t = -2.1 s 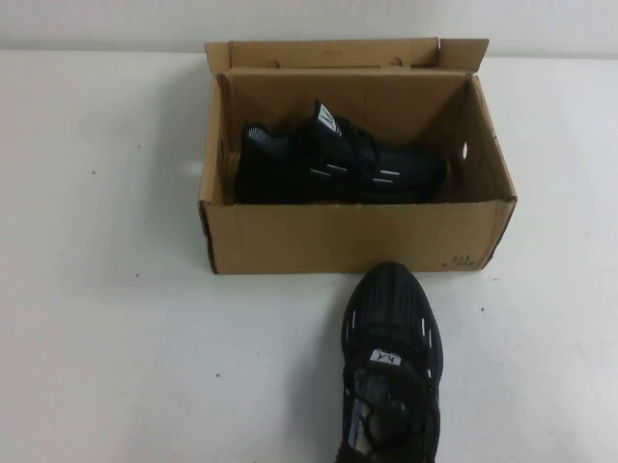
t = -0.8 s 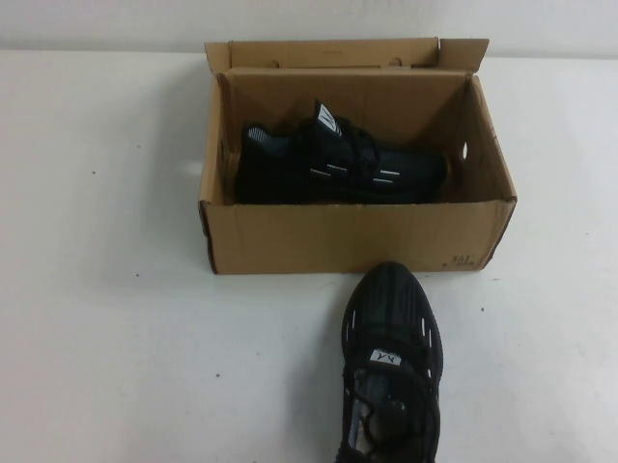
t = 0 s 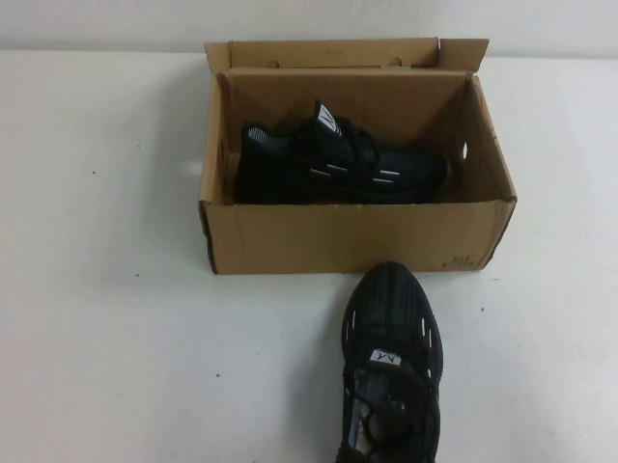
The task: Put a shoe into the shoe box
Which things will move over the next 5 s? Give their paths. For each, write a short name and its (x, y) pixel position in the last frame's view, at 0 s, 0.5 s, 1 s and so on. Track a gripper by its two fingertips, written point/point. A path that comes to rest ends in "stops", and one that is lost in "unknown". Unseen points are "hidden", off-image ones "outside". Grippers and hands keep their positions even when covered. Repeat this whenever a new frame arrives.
robot's right gripper: outside outside outside outside outside (608, 311)/(608, 311) (538, 303)/(541, 304) (475, 311)/(479, 310) (381, 438)/(393, 433) (304, 427)/(356, 417) (345, 428)/(350, 426)

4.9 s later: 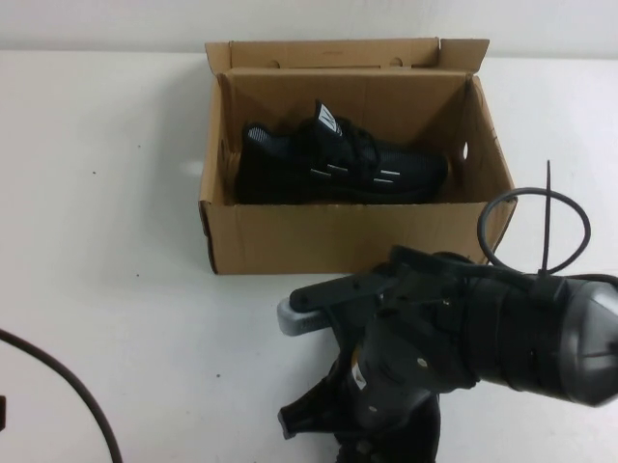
black sneaker: (391, 371) (396, 388) (402, 335) (421, 317) (389, 321) (359, 318) (344, 316) (336, 306) (319, 291) (317, 264) (333, 272)
robot's left gripper: outside (14, 432)/(14, 432) (134, 408)/(134, 408) (203, 300)/(204, 300) (206, 280)/(233, 241) (201, 272)/(229, 230) (223, 274)/(235, 256) (230, 249)/(235, 243) (220, 217)/(226, 213) (214, 192)/(220, 188) (220, 195)/(226, 192)
robot's right gripper: (336, 429)/(352, 425) (372, 397)/(372, 397) (430, 330)/(430, 329) (460, 325)/(461, 323) (414, 343)/(415, 341) (389, 330)/(390, 328) (370, 333)/(370, 332) (360, 360)/(369, 332) (329, 372)/(404, 353) (323, 242)/(379, 292) (338, 189)/(388, 243)

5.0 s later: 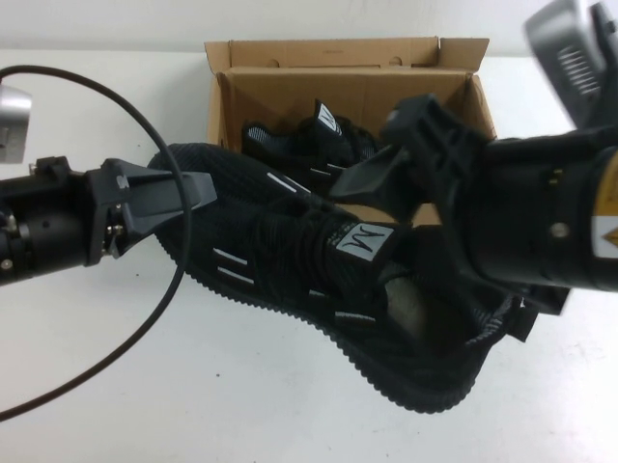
black sneaker: (333, 272) (328, 266) (323, 260) (299, 270) (381, 253) (398, 183) (346, 96) (346, 169) (334, 170) (319, 166) (303, 179)
cardboard shoe box: (355, 162) (355, 162) (355, 162) (355, 162) (355, 162) (355, 162) (355, 162) (343, 162) (334, 161) (332, 162) (320, 164)
black sneaker: (338, 164) (338, 164) (338, 164) (338, 164) (338, 164) (338, 164) (338, 164) (327, 164) (323, 163) (323, 164) (313, 164)
robot's left gripper: (220, 195)/(226, 192) (214, 190)/(220, 186) (215, 192)/(223, 187) (192, 189)/(221, 167) (171, 177)/(199, 160) (151, 169)/(151, 169) (74, 165)/(75, 165) (83, 176)/(83, 176) (85, 178)/(85, 178) (89, 183)/(90, 184) (91, 186)/(92, 186)
robot's right gripper: (338, 189)/(388, 243) (297, 189)/(332, 226) (311, 203)/(313, 205) (318, 197)/(319, 198) (394, 162)/(396, 163) (411, 98)/(412, 99) (382, 24)/(383, 25) (352, 110)/(353, 111) (337, 114)/(338, 115) (323, 103)/(324, 104) (331, 134)/(331, 135)

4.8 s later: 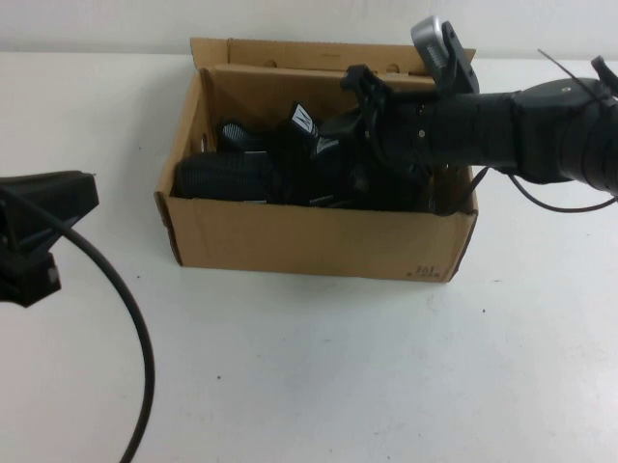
black sneaker: (302, 178) (305, 179) (321, 179) (331, 181) (322, 188) stops
robot's left gripper: (91, 186)/(92, 186) (91, 186)/(92, 186) (92, 187)/(93, 187) (94, 188)/(94, 188) (97, 191)/(97, 191) (132, 300)/(133, 301) outside outside outside stops
robot's right gripper: (324, 130)/(325, 132) (334, 134)/(334, 135) (343, 129)/(344, 130) (341, 138)/(342, 139) (319, 152)/(338, 167) (351, 10)/(381, 20) outside outside outside outside outside

